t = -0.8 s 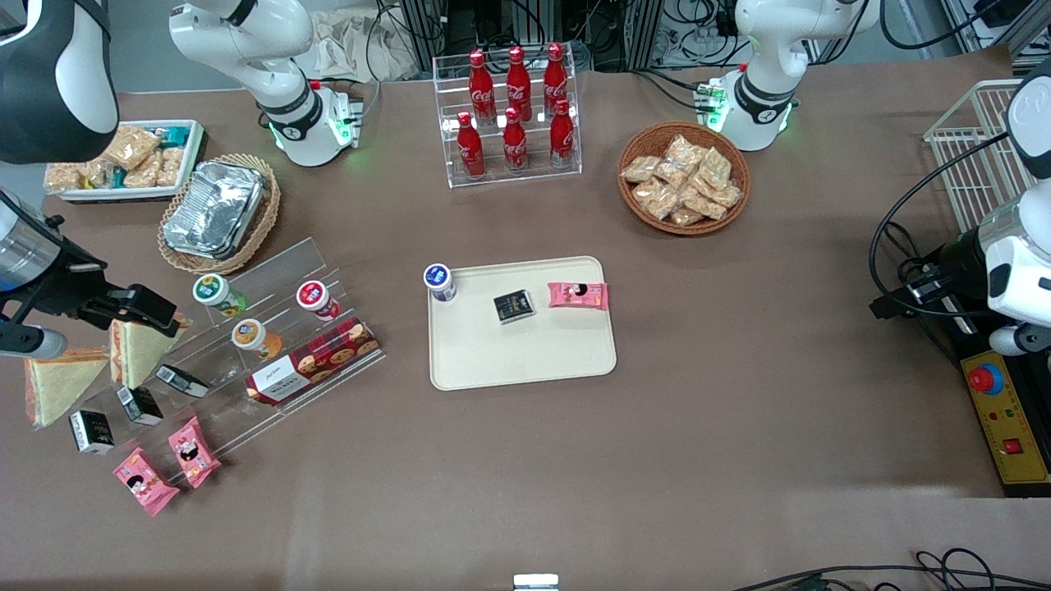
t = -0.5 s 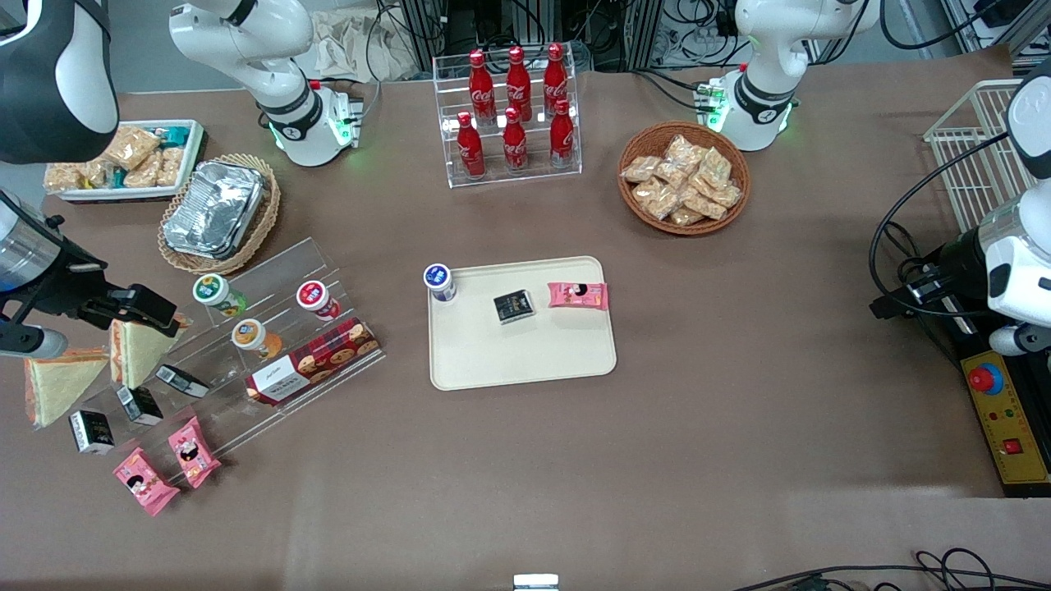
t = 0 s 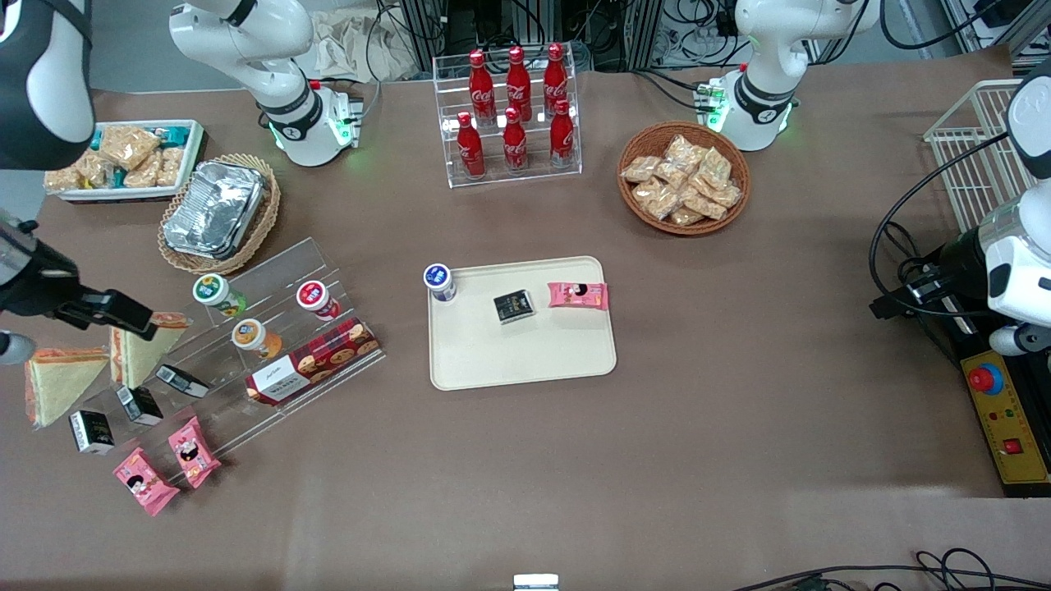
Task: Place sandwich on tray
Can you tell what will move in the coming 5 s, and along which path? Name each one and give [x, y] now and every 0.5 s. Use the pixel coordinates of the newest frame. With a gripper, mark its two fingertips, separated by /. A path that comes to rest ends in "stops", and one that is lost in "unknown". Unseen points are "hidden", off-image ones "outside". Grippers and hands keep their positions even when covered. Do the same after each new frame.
triangular wrapped sandwich: [61, 382] [61, 382] [61, 382] [61, 382] [61, 382] [60, 381] [58, 377] [33, 347] [85, 328] [209, 314] [354, 316]
gripper: [92, 323]/[150, 334] [9, 319]/[59, 343] outside/[11, 360] outside/[15, 377] [19, 363]/[57, 387] [39, 359]/[73, 380] [53, 366]/[69, 376] [31, 339]/[41, 344] [58, 315]/[67, 321] [217, 302]/[225, 313] [359, 307]/[364, 319]

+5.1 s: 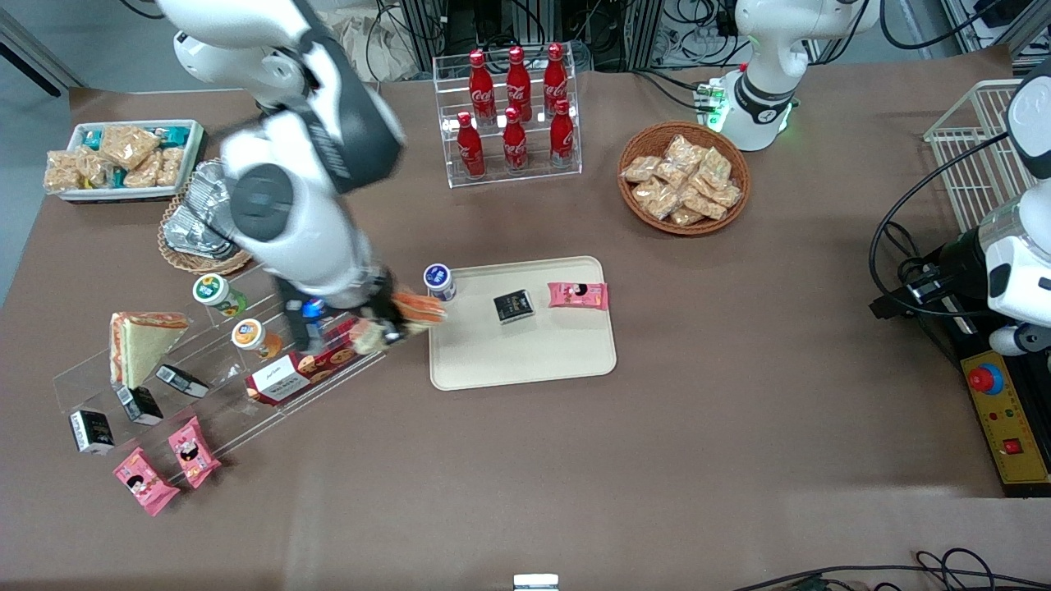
triangular wrapped sandwich: [394, 320] [472, 333] [490, 354] [493, 366] [496, 364] [496, 362] [496, 355] [496, 343] stops
gripper: [400, 314]/[404, 326] [483, 325]/[487, 336] [498, 352]/[501, 362] [502, 363]/[505, 373] [507, 359]/[512, 382] [505, 352]/[513, 392] [482, 336]/[495, 380] [383, 298]/[408, 344] [282, 290]/[323, 323] [188, 296]/[246, 311] [98, 314]/[161, 315]

